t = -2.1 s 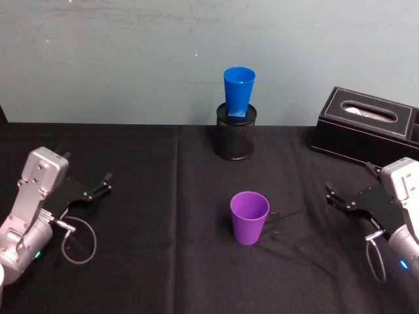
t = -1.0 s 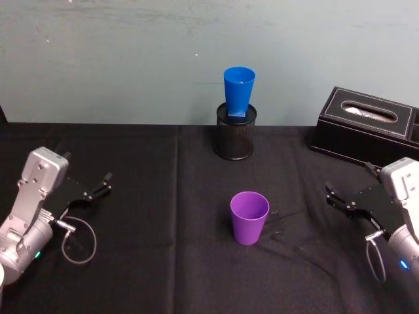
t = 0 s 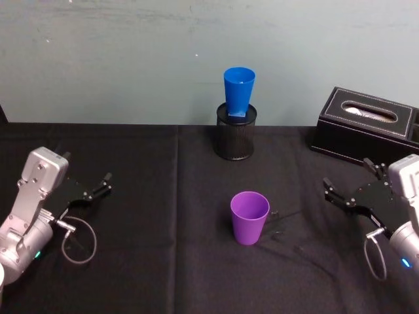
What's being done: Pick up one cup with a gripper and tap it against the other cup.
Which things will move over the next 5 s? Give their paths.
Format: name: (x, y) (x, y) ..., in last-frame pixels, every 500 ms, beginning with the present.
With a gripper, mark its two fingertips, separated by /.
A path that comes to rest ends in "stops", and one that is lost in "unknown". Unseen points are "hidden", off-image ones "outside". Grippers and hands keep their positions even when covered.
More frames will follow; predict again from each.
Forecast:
purple plastic cup: (249, 217) (249, 217) (249, 217) (249, 217) (249, 217) (249, 217) (249, 217) (249, 217) (250, 215) (251, 211) (250, 200)
robot's right gripper: (326, 183)/(363, 163) (313, 206)/(345, 180) (286, 255)/(309, 220) (264, 248)/(287, 217) (246, 236)/(269, 208) (235, 225)/(261, 199) (232, 221)/(258, 196) (232, 221)/(257, 196) (235, 218)/(254, 198) (236, 214)/(255, 195) (235, 203)/(254, 183)

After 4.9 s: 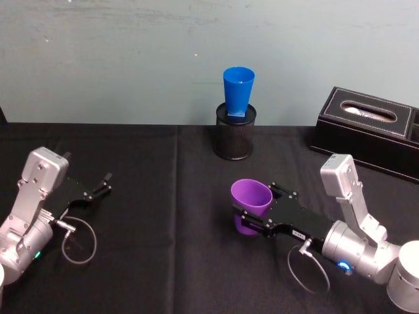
purple plastic cup: (250, 205) (250, 179) (249, 161) stops
robot's right gripper: (235, 208)/(254, 188) (234, 176)/(254, 155) (232, 163)/(252, 141) stops

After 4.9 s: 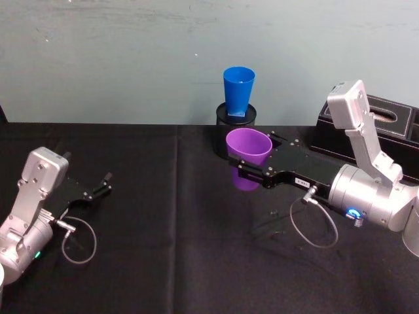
purple plastic cup: (248, 158) (248, 158) (248, 158) (245, 132) (242, 94) (237, 86) (240, 83) (242, 81) (242, 79) stops
robot's right gripper: (231, 160)/(251, 139) (231, 160)/(251, 139) (231, 161)/(252, 141) (228, 129)/(252, 114) (225, 88)/(249, 78) (220, 81)/(245, 73) (224, 77)/(249, 69) (226, 75)/(251, 68) (226, 73)/(251, 65) (226, 70)/(251, 62) (225, 70)/(251, 62)

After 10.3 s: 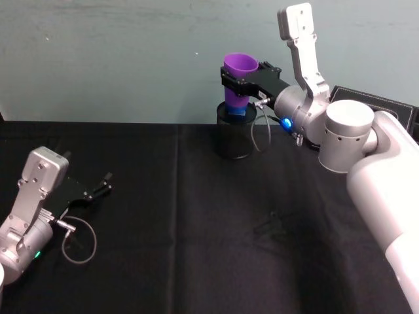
purple plastic cup: (239, 79) (242, 94) (249, 114) (255, 151) (253, 182) (250, 197) (250, 204) (250, 209) stops
robot's right gripper: (223, 74)/(248, 66) (226, 90)/(251, 79) (232, 115)/(254, 101) (242, 153)/(260, 134) (238, 187)/(253, 165) (237, 205)/(251, 184) (237, 212)/(250, 190) (237, 213)/(250, 191) (237, 213)/(250, 191) (235, 217)/(253, 188) (235, 212)/(254, 182)

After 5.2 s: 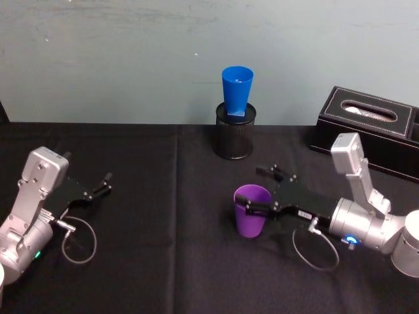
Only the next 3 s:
robot's right gripper: (237, 198)/(257, 170) (270, 134)/(305, 121) (290, 134)/(329, 126) stops

